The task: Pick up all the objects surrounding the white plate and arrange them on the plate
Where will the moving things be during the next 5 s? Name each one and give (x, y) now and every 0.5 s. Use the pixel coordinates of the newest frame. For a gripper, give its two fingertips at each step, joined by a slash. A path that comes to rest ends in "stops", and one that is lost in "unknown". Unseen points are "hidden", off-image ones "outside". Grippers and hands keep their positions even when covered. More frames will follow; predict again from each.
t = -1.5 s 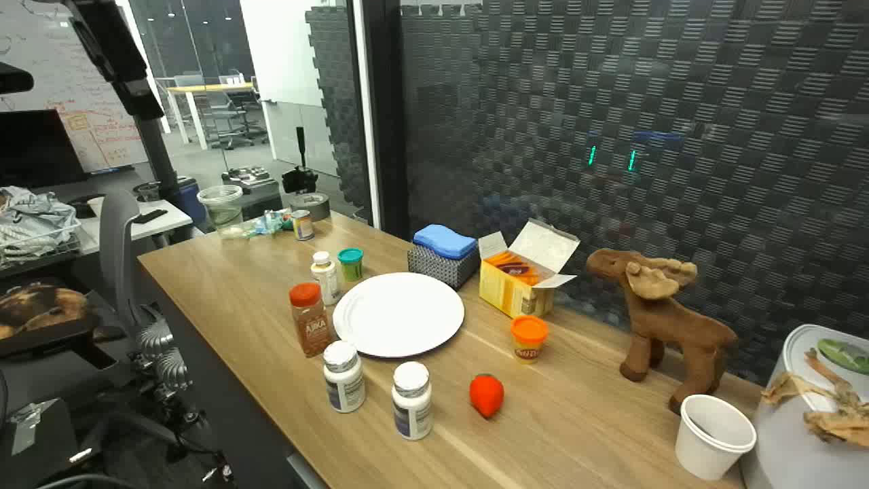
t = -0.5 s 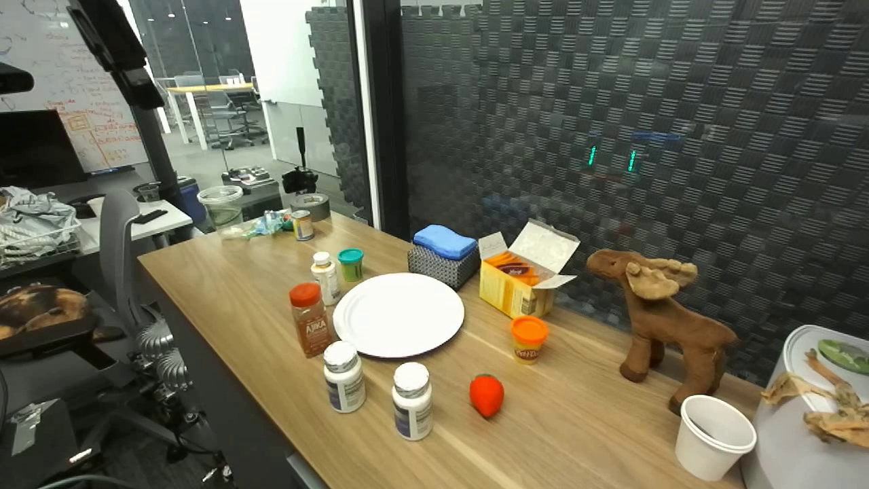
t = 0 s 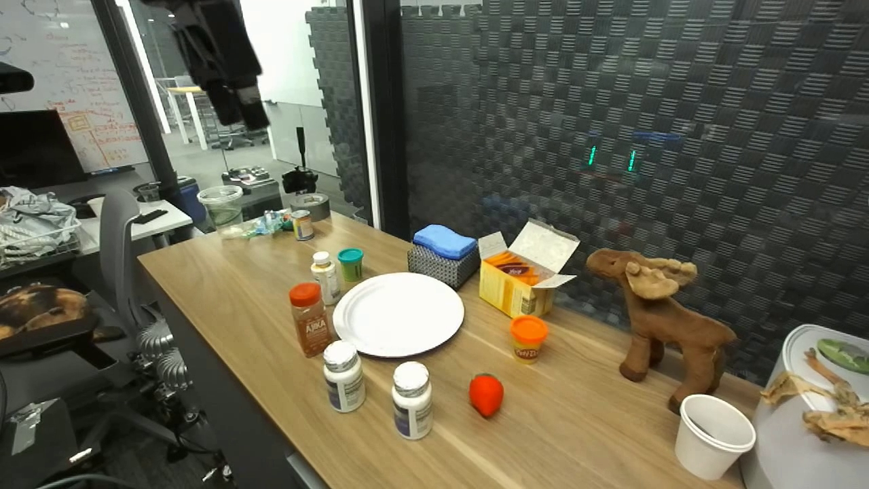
Play-Doh tub with orange lid: (528, 338) (528, 338) (528, 338) (528, 338) (528, 338) (528, 338) (527, 338) (523, 335) (484, 311) (445, 287) (410, 268)
gripper: (266, 128)/(239, 124) (412, 230)/(369, 209) (471, 286)/(427, 261) (513, 324)/(467, 298) (526, 338)/(479, 312) (532, 346)/(487, 318) (534, 352)/(492, 324) (535, 343)/(511, 327) (531, 339)/(507, 323) (487, 296)/(464, 284) (413, 269)/(392, 260)

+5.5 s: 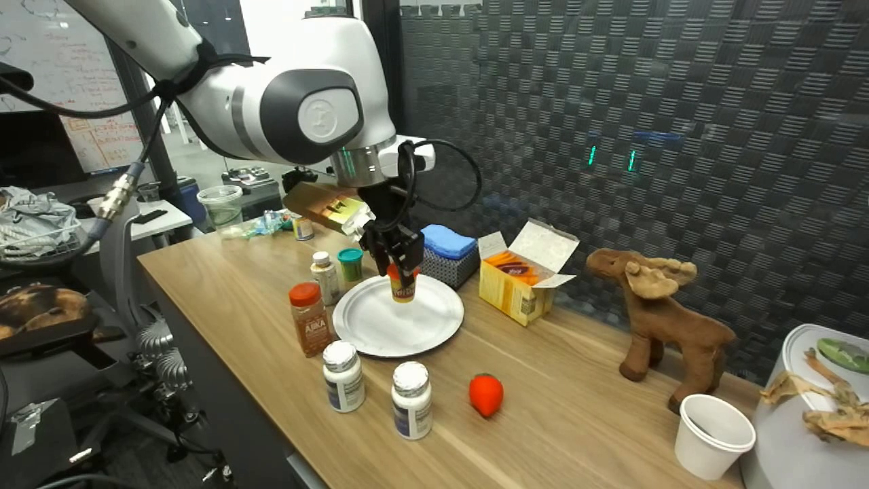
Play-Doh tub with orange lid: (402, 281) (414, 287) (417, 295) stops
gripper: (408, 284)/(387, 274) (419, 292)/(399, 282) (424, 297)/(404, 286) (423, 304)/(402, 293) (428, 279)/(391, 262) (414, 243)/(375, 227) (397, 247)/(356, 229) (422, 272)/(382, 251) (485, 343)/(447, 309) (499, 380)/(465, 337) (500, 418)/(470, 367)

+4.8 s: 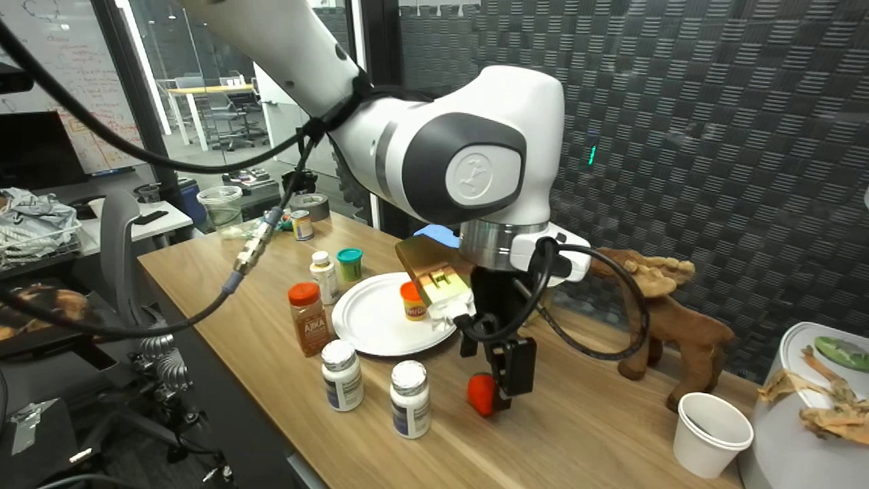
red toy strawberry: (486, 395) (486, 395) (484, 397) (485, 376) (451, 327) (429, 322) (429, 324) (430, 323) (430, 323) hidden (430, 323)
gripper: (500, 408)/(469, 359) (499, 419)/(475, 376) (491, 411)/(478, 384) (492, 393)/(479, 367) (459, 329)/(445, 309) (433, 330)/(418, 313) (443, 330)/(422, 309) (461, 319)/(425, 290) (463, 314)/(427, 282) (441, 351)/(408, 308) (416, 397)/(388, 344)

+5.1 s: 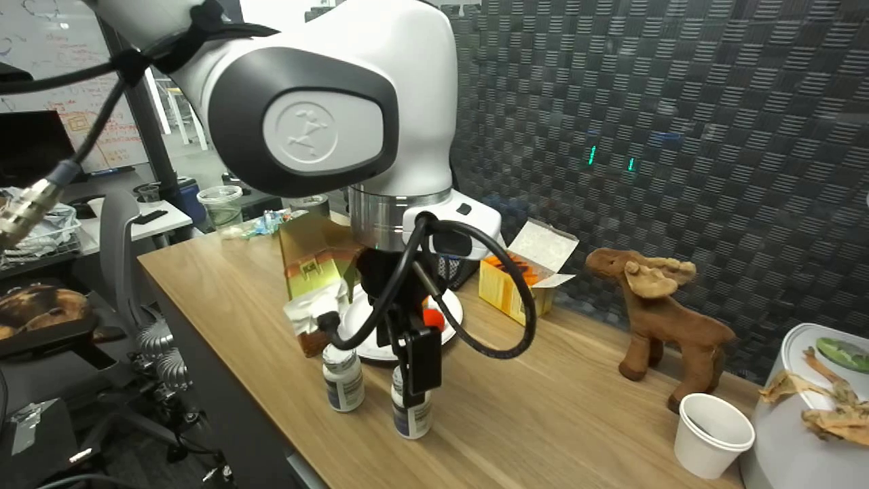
white pill bottle with blue label: (411, 401) (411, 401) (417, 401) (422, 402) (428, 402) (431, 361) (432, 325) (409, 316) (398, 314) (397, 317) (396, 321)
gripper: (414, 402)/(387, 348) (404, 418)/(384, 373) (412, 411)/(400, 388) (436, 416)/(404, 366) (436, 407)/(414, 374) (442, 387)/(425, 364) (436, 311)/(417, 298) (416, 298)/(397, 288) (399, 308)/(379, 297) (400, 316)/(381, 305) (414, 320)/(382, 302)

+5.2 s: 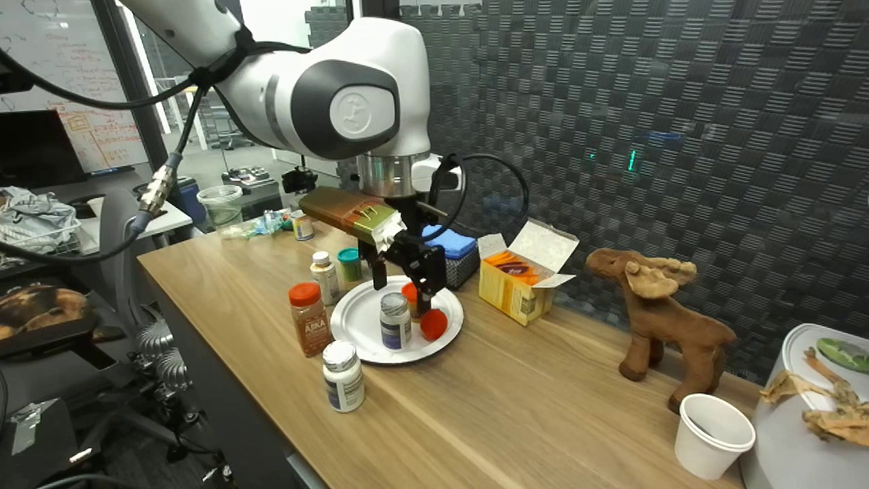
white pill bottle with blue label: (344, 378) (344, 378) (344, 378) (344, 378) (353, 356) (376, 300) (397, 248) (400, 224) (393, 239) (390, 262) (387, 285)
gripper: (423, 312)/(383, 290) (401, 309)/(363, 284) (359, 363)/(326, 329) (352, 375)/(320, 341) (344, 374)/(328, 357) (360, 354)/(346, 338) (395, 225)/(378, 221) (402, 212)/(384, 209) (397, 231)/(379, 227) (390, 268)/(371, 262) (393, 279)/(374, 273)

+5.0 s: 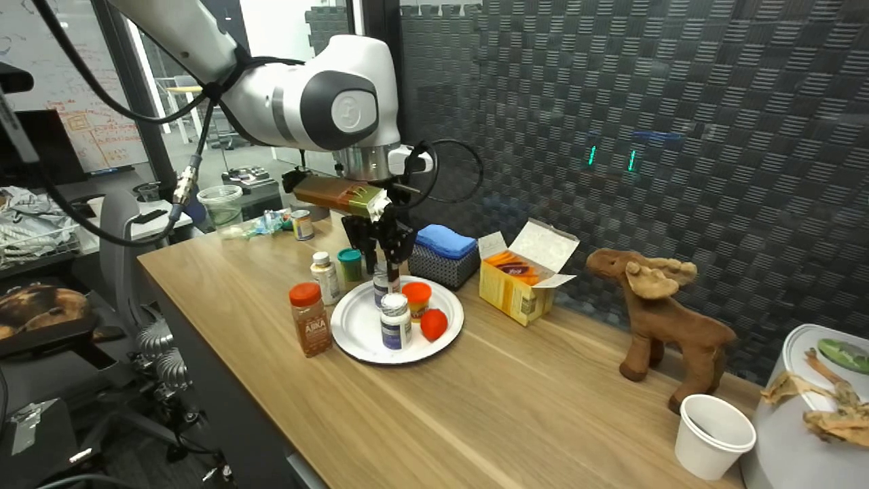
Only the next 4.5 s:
gripper: (393, 279)/(374, 273) (406, 279)/(387, 274) (412, 277)/(381, 269) (400, 246)/(362, 235) (344, 277)/(315, 257) (316, 298)/(293, 270) (309, 307)/(288, 276) (307, 320)/(287, 292) (309, 315)/(297, 300) (318, 311)/(304, 297)

